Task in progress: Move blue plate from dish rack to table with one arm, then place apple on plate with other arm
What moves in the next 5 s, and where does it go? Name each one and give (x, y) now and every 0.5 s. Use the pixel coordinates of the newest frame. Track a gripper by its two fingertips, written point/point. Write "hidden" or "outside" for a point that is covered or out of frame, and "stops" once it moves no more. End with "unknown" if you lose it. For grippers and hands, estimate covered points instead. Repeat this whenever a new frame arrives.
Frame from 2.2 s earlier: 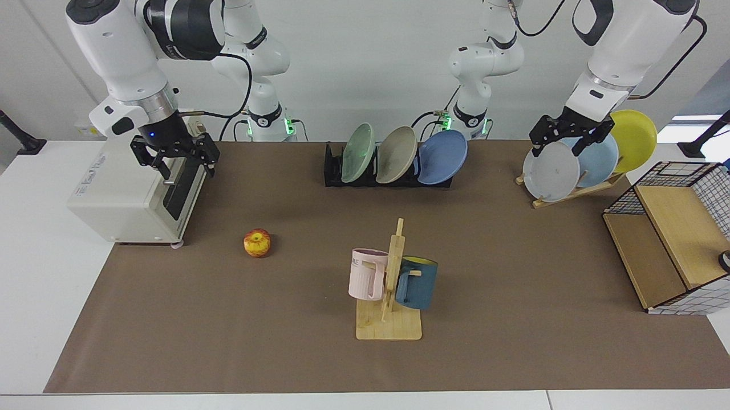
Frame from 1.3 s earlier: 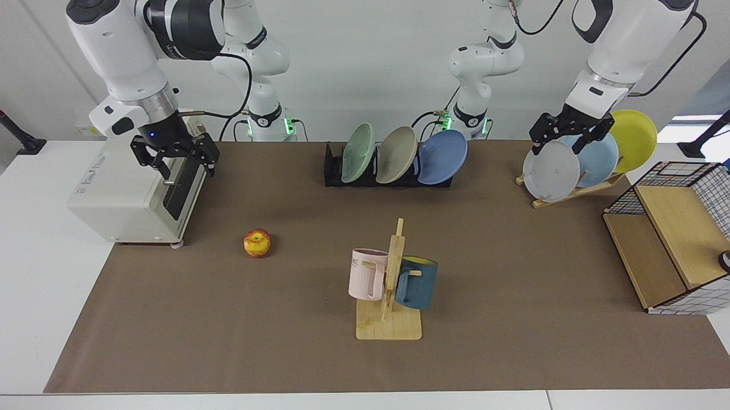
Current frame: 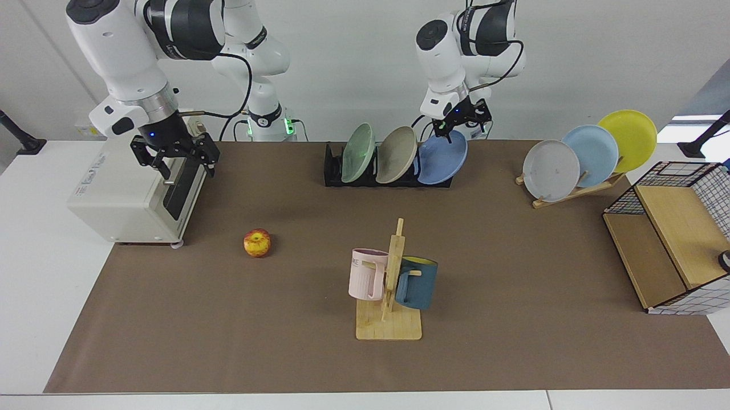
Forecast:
blue plate: (441, 157) (441, 157) (441, 157) (441, 157) (441, 156) (440, 150) (442, 145) (442, 164) (433, 205) (399, 223) (386, 225)
robot's left gripper: (451, 142)/(482, 132) (445, 149)/(472, 139) (449, 149)/(472, 141) (455, 149)/(467, 145) (465, 145)/(466, 145) (461, 138)/(462, 137) (465, 121)/(466, 120) (474, 143)/(475, 143) (460, 187)/(461, 186) (421, 208)/(422, 208) (411, 209)/(411, 209)
robot's right gripper: (170, 178)/(211, 176) (170, 178)/(211, 176) (170, 178)/(211, 176) (169, 178)/(209, 176) (171, 179)/(212, 177) (215, 211)/(254, 208) (230, 240)/(265, 238) (239, 249)/(271, 246) (242, 251)/(273, 249) (253, 251)/(275, 249) (243, 239)/(268, 236)

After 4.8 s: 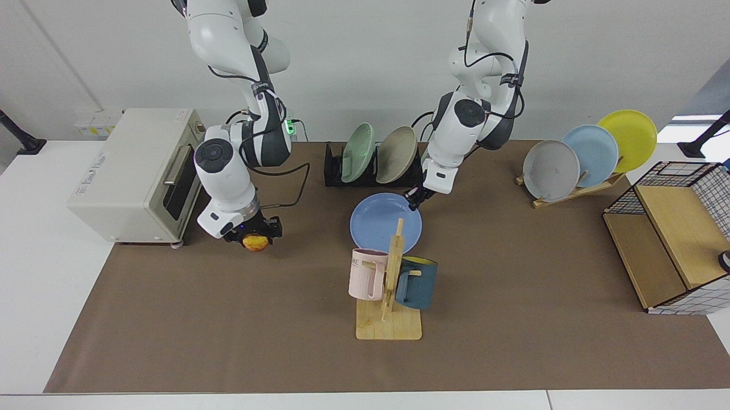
red-yellow apple: (255, 238) (249, 229) (259, 228) (284, 222) (345, 202) (370, 208) (386, 215) stops
robot's left gripper: (411, 209)/(412, 209) (410, 211)/(416, 209) (412, 213)/(436, 204) (460, 190)/(489, 180) (526, 157)/(558, 151) (522, 154)/(556, 151) (520, 155)/(554, 151) stops
robot's right gripper: (247, 246)/(271, 243) (241, 237)/(266, 234) (250, 236)/(276, 232) (272, 231)/(298, 227) (335, 210)/(359, 208) (363, 219)/(386, 217) (376, 224)/(397, 222) (373, 224)/(402, 222) (358, 225)/(390, 221) (287, 228)/(324, 221) (195, 215)/(236, 208)

